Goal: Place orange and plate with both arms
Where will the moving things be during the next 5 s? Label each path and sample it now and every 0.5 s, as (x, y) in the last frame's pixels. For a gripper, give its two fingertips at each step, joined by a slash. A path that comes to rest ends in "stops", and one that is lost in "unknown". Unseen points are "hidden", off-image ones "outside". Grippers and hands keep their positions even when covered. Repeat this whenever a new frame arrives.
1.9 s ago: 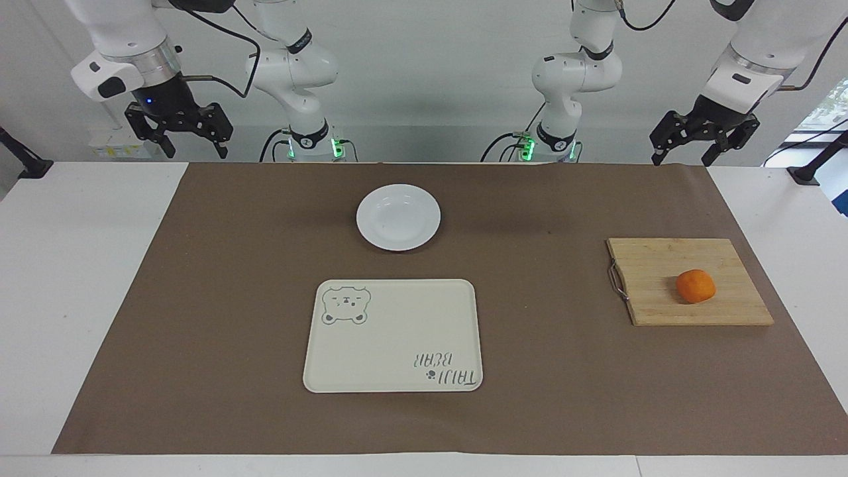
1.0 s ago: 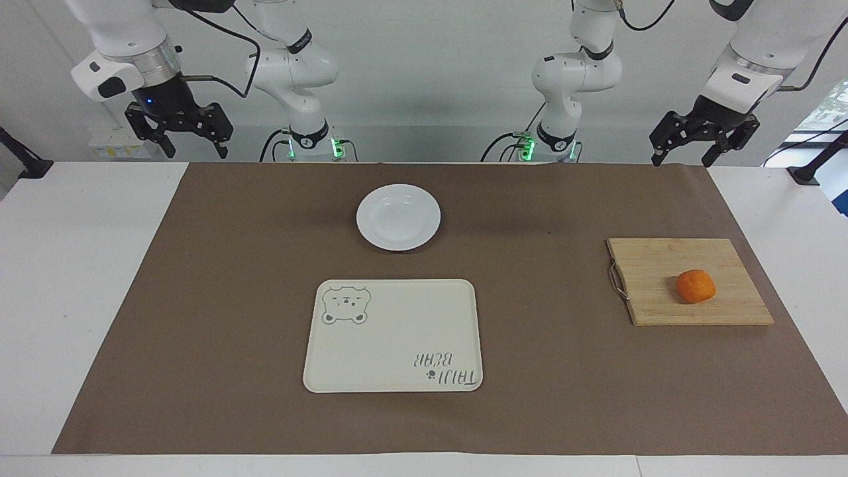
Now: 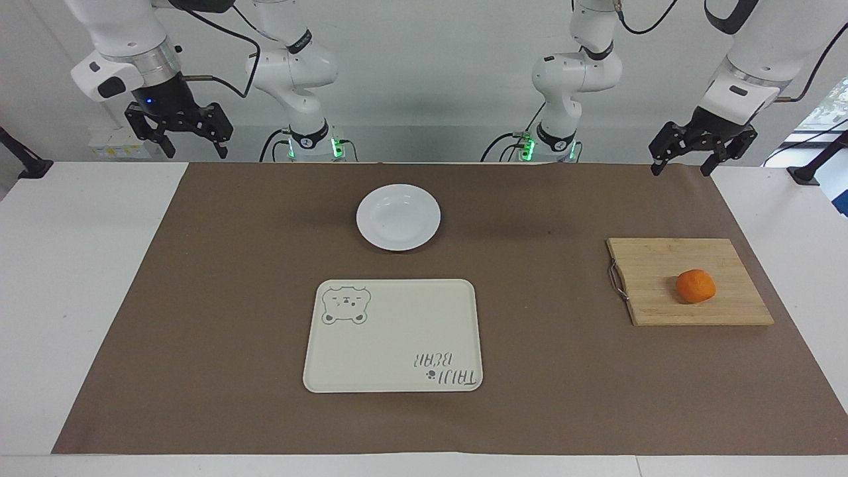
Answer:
orange: (696, 286) (696, 286) (696, 286) (696, 286) (696, 286) (696, 286) (697, 286) (699, 286) (702, 286) (702, 286) (670, 284)
robot's left gripper: (658, 172)/(704, 172) (669, 176)/(714, 175) (695, 205)/(740, 204) (709, 243)/(751, 241) (696, 268)/(736, 266) (688, 291)/(725, 290) (682, 289)/(719, 288) (683, 289)/(721, 289) (684, 289)/(721, 289) (686, 291)/(717, 290) (665, 288)/(697, 290)

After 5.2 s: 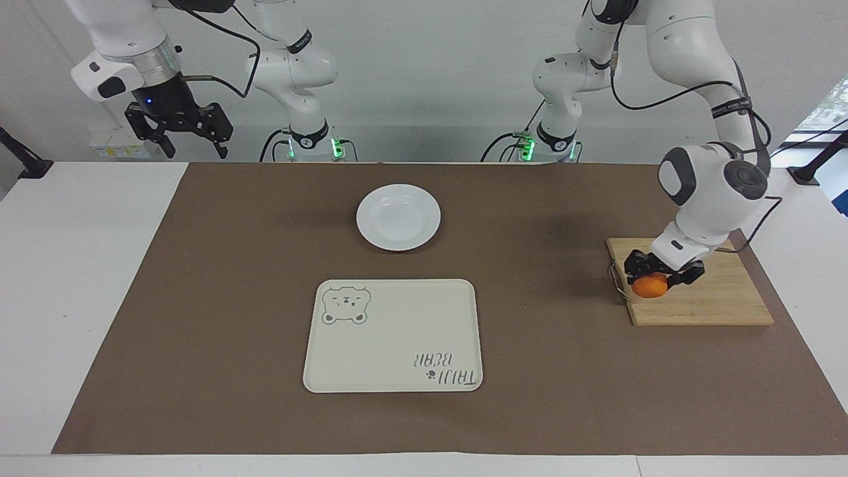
orange: (649, 282) (538, 268) (447, 230) (411, 215) (404, 216) (403, 217) (407, 212) (409, 202) stops
robot's left gripper: (633, 283)/(665, 288) (523, 268)/(554, 277) (431, 229)/(460, 238) (394, 214)/(422, 222) (387, 217)/(415, 222) (385, 218)/(411, 223) (386, 218)/(418, 223) (400, 217)/(435, 221) (478, 231)/(517, 236) (585, 207)/(631, 212) (604, 176)/(652, 180)

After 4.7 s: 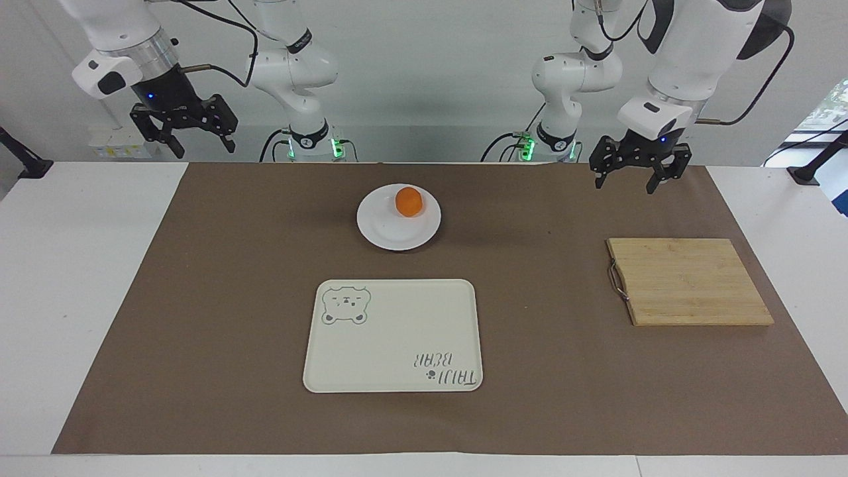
robot's left gripper: (600, 186)/(648, 191) (603, 176)/(651, 180) (609, 177)/(656, 180) (634, 179)/(682, 183) (641, 185)/(690, 190) (644, 185)/(694, 190) (648, 181)/(696, 184) stops
robot's right gripper: (183, 154)/(230, 149) (183, 154)/(231, 149) (189, 156)/(235, 150) (253, 236)/(292, 229) (316, 258)/(349, 252) (336, 226)/(364, 216) (344, 218)/(369, 206) (350, 215)/(374, 203) (356, 212)/(379, 201) (361, 209)/(378, 201) (370, 205)/(373, 204)

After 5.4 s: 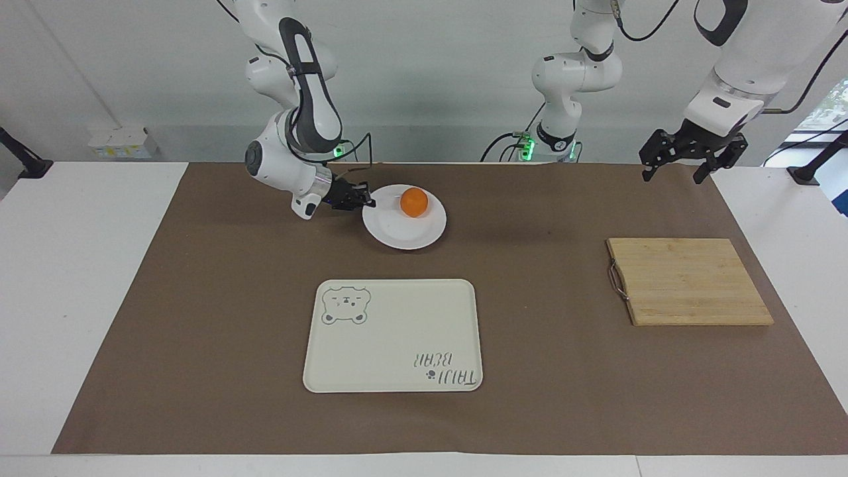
orange: (415, 203) (419, 206) (425, 229) (419, 274) (416, 328) (420, 344) (432, 316) (419, 303) (412, 299) stops
white plate: (404, 216) (408, 218) (404, 225) (402, 263) (398, 316) (411, 334) (411, 328) (405, 322) stops
robot's right gripper: (371, 206)/(374, 205) (374, 204)/(376, 203) (371, 209)/(373, 208) (361, 235)/(363, 234) (362, 284)/(363, 283) (383, 304)/(384, 304) (376, 301)/(377, 301) (367, 296)/(369, 296) (356, 296)/(366, 294) (313, 299)/(341, 291) (265, 284)/(305, 278)

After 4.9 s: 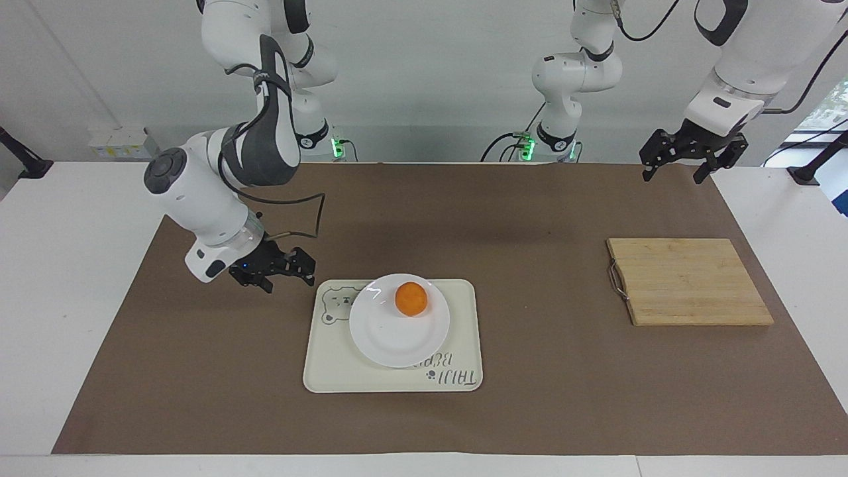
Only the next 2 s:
robot's right gripper: (272, 289)/(310, 283) (239, 253)/(280, 256) (209, 223)/(249, 228) (179, 189)/(222, 193) (171, 154)/(219, 156)

